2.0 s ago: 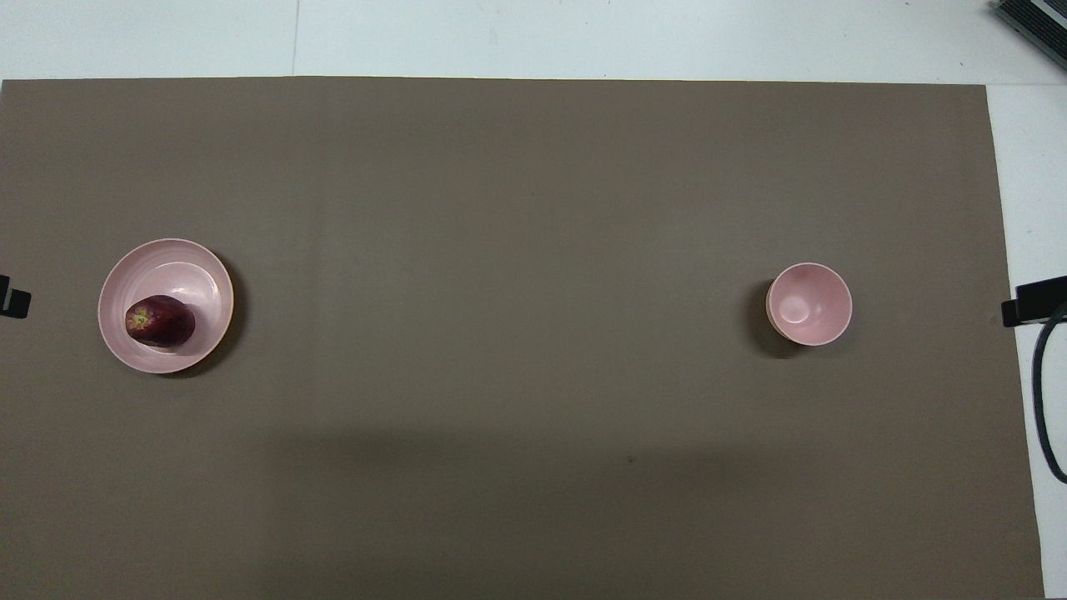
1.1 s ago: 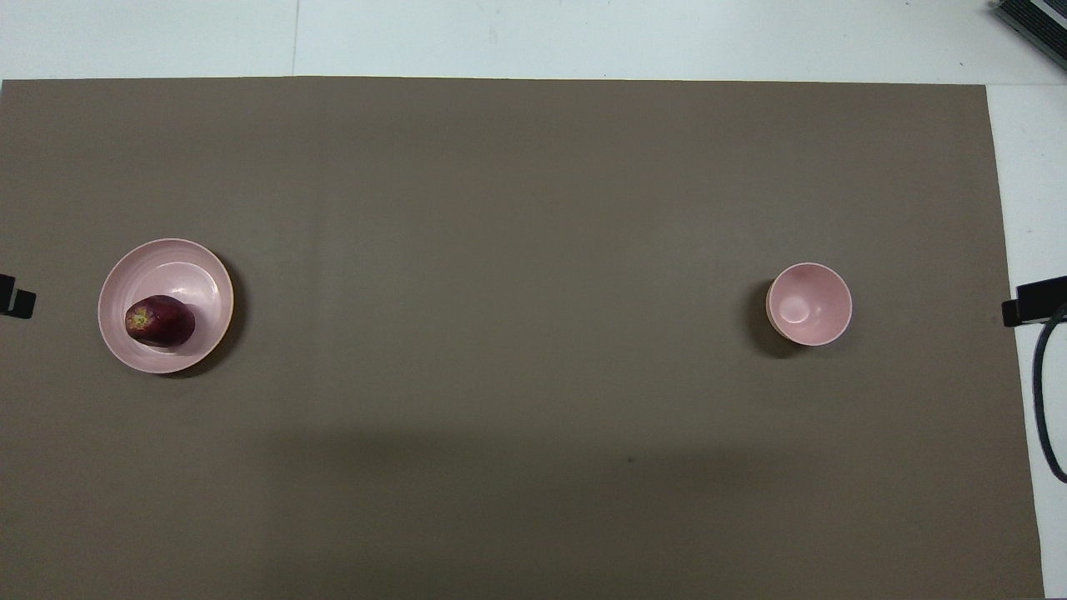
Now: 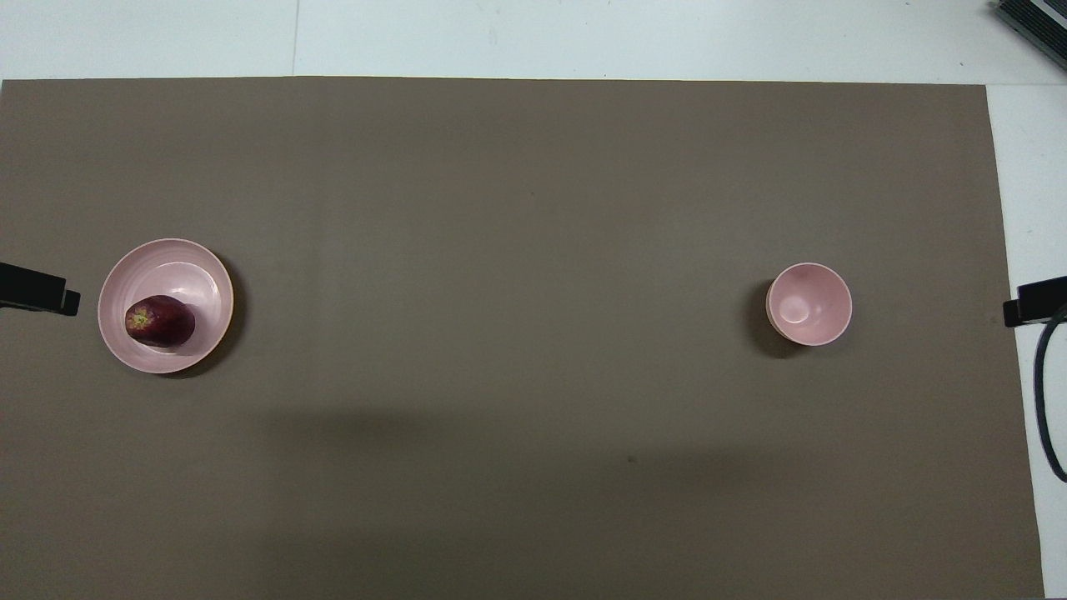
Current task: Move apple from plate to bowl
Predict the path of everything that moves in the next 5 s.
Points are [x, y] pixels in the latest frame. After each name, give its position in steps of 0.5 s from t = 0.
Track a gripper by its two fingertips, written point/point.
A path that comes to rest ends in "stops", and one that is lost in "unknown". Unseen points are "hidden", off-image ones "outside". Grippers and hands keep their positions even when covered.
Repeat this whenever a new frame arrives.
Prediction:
dark red apple: [160, 320] [160, 320] [160, 320] [160, 320] [160, 320] [160, 320] [152, 309] [251, 323] [365, 342] [452, 338] [509, 300]
robot's left gripper: [64, 304]/outside [110, 297]/[28, 296] [121, 306]/[47, 300] [149, 309]/[82, 303] [174, 321]/[112, 315] [174, 323]/[128, 319] [166, 311]/[118, 306] [245, 321]/[204, 321] [386, 341]/[345, 348] [463, 327]/[428, 343] [519, 278]/[487, 303]
robot's right gripper: outside/[1013, 314] outside/[1013, 314] outside/[1013, 314] outside/[1013, 314] outside/[1014, 314] outside/[1014, 314] outside/[1014, 315] [1065, 324]/[972, 317] [880, 325]/[803, 298] [760, 339]/[703, 290] [690, 341]/[649, 275]

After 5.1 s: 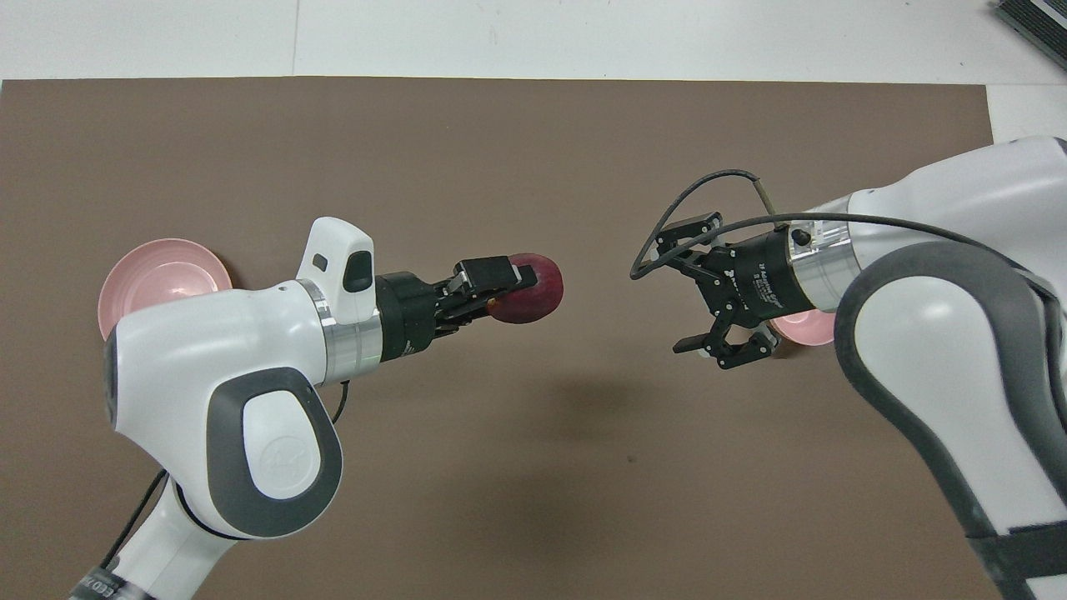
dark red apple: [523, 288] [549, 287] [555, 292] [555, 292] [555, 292] [556, 295] [562, 289] [607, 285] [729, 290] [814, 295] [812, 293]
robot's left gripper: [528, 272]/[496, 299] [553, 272]/[522, 299] [560, 276]/[527, 303] [560, 276]/[527, 303] [560, 277]/[527, 304] [559, 279]/[527, 306] [555, 268]/[513, 305] [538, 302]/[487, 330] [404, 332]/[342, 344] [296, 303]/[225, 302] [165, 285]/[75, 275]
robot's right gripper: [675, 343]/[639, 273] [640, 325]/[619, 246] [593, 323]/[574, 244] [567, 331]/[547, 253] [560, 334]/[540, 260] [554, 327]/[537, 266] [562, 321]/[547, 260] [614, 311]/[590, 255] [741, 299]/[697, 266] [835, 288]/[787, 283] [837, 286]/[789, 285]

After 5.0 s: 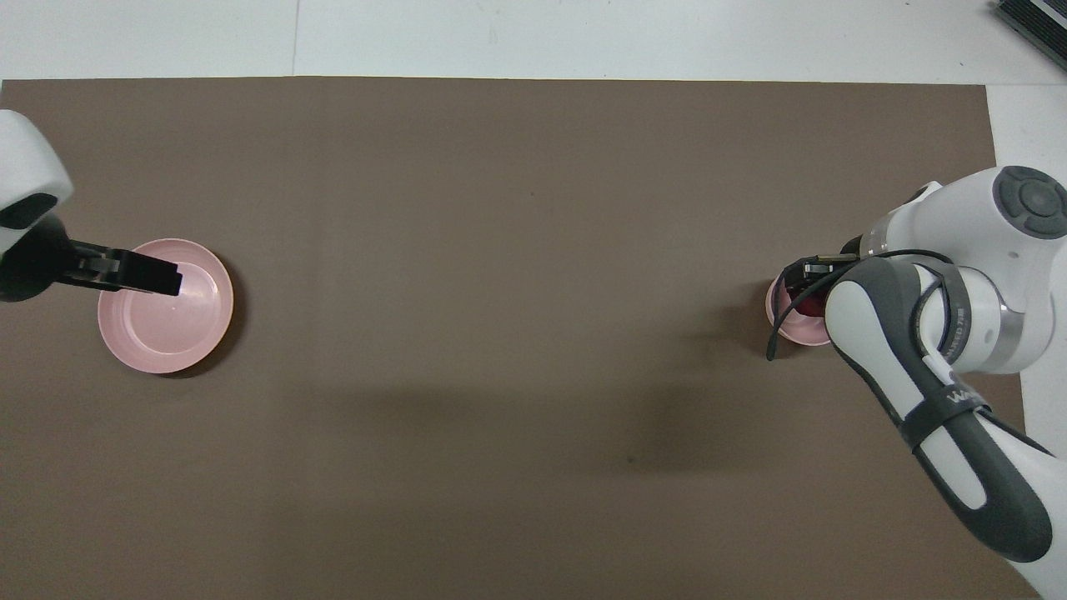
robot's left gripper: [170, 285]/[80, 274] [57, 292]/outside [39, 301]/outside [36, 322]/outside stops
robot's right gripper: [837, 286]/[790, 285] [832, 285]/[785, 284] [829, 286]/[783, 285] [830, 298]/[783, 297] [829, 302]/[783, 300] [837, 307]/[780, 305] [847, 280]/[786, 278] [921, 276]/[846, 279] [1033, 303]/[941, 304] outside/[1004, 315] outside/[1014, 322]

